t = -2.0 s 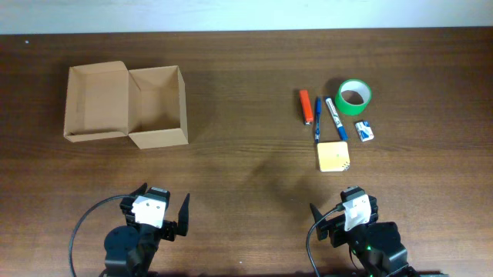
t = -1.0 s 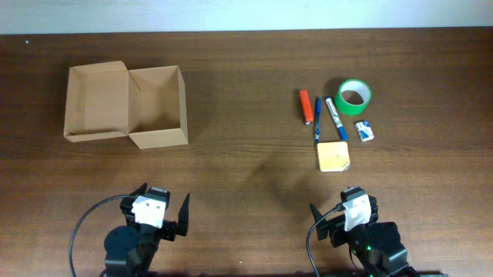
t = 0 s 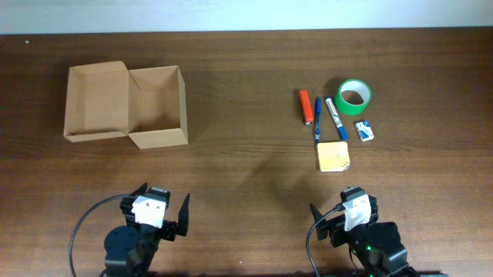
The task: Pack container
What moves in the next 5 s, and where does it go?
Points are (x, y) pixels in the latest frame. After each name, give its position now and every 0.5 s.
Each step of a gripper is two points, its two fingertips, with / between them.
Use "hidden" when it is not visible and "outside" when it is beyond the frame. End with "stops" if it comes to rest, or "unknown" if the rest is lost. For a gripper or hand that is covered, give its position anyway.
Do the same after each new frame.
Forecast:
open cardboard box: (126, 105) (126, 105) (126, 105) (126, 105) (126, 105) (126, 105) (126, 105) (126, 105) (126, 105) (125, 102) (169, 83)
robot's left gripper: (149, 187)/(188, 196) (152, 187)/(190, 196) (164, 187)/(199, 196) (136, 169)/(176, 167) (133, 123)/(174, 118) (144, 98)/(182, 93) (149, 93)/(186, 88) (161, 106)/(193, 102) (178, 106)/(187, 105) (183, 106)/(183, 106) (218, 101)/(218, 101)

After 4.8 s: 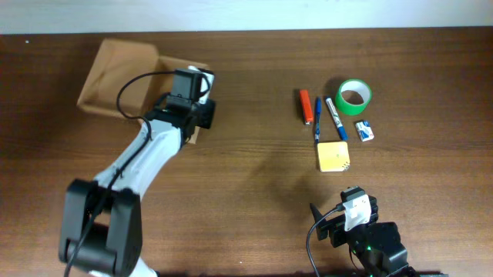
open cardboard box: (144, 88) (207, 74) (241, 82) (244, 92) (246, 98) (247, 105) (246, 116) stops
robot's left gripper: (200, 105)/(200, 105) (244, 114)/(244, 114) (250, 143)/(250, 143) (246, 150)/(246, 150) (244, 150)/(244, 150) (243, 156)/(243, 156) (243, 139)/(244, 175) (229, 108)/(244, 153) (193, 117)/(231, 128) (190, 139)/(228, 147) (168, 172)/(208, 191)

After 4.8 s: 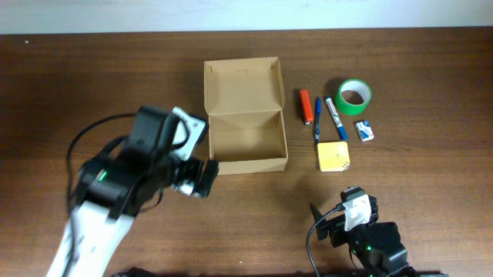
robot's left gripper: (178, 156)/(217, 171) (165, 184)/(205, 205) stops
robot's right gripper: (312, 206)/(347, 190) (312, 206)/(347, 190) (312, 206)/(347, 190) (311, 198)/(339, 196) (321, 184)/(351, 189) (343, 128)/(380, 138) (339, 94)/(375, 96) (343, 96)/(376, 99) (358, 97)/(387, 104) (360, 88)/(383, 94) (363, 97)/(376, 101)

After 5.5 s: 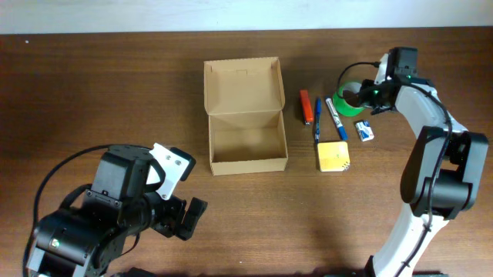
green tape roll: (349, 99) (352, 66) (310, 78) (261, 105) (238, 124) (236, 137) (232, 144) (234, 150) stops
robot's right gripper: (365, 99)/(366, 99) (370, 66)/(370, 66) (328, 73)/(328, 73) (271, 99)/(271, 99) (253, 114)/(253, 114) (250, 130)/(251, 130) (244, 140)/(244, 140) (242, 143)/(249, 141) (241, 142)/(252, 139) (274, 110)/(290, 109) (337, 104)/(356, 106)

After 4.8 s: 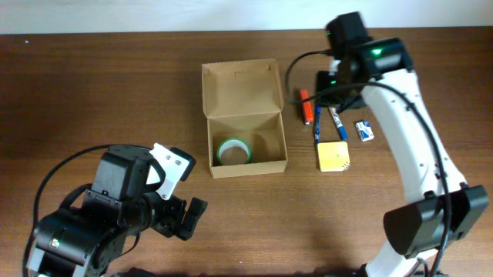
yellow sticky note pad: (334, 156) (334, 156) (334, 156) (334, 156) (334, 156) (334, 156) (336, 156) (337, 156) (337, 156) (337, 154) (337, 128)
robot's right gripper: (319, 100)/(336, 101) (341, 126)/(360, 127) (335, 144)/(363, 146) (320, 150)/(355, 148) (316, 157)/(349, 154) (316, 157)/(349, 155) (322, 156)/(353, 156) (321, 155)/(351, 154) (323, 155)/(350, 155) (324, 159)/(349, 159) (325, 126)/(351, 126)

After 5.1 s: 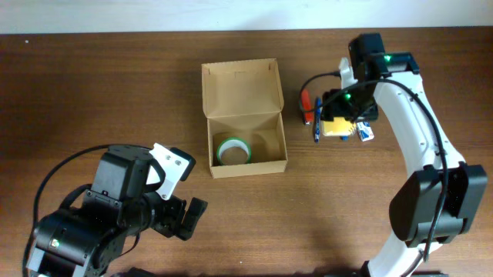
yellow sticky note pad: (337, 122) (287, 126) (259, 133) (262, 137) (265, 141) (267, 143) (267, 143) (267, 144) (267, 145) stops
robot's right gripper: (323, 118)/(349, 118) (271, 123)/(296, 117) (244, 130)/(269, 125) (248, 134)/(272, 131) (252, 137)/(275, 135) (255, 140)/(277, 138) (252, 141)/(280, 138) (251, 141)/(281, 138) (251, 141)/(281, 138) (254, 146)/(282, 142) (254, 150)/(286, 145)

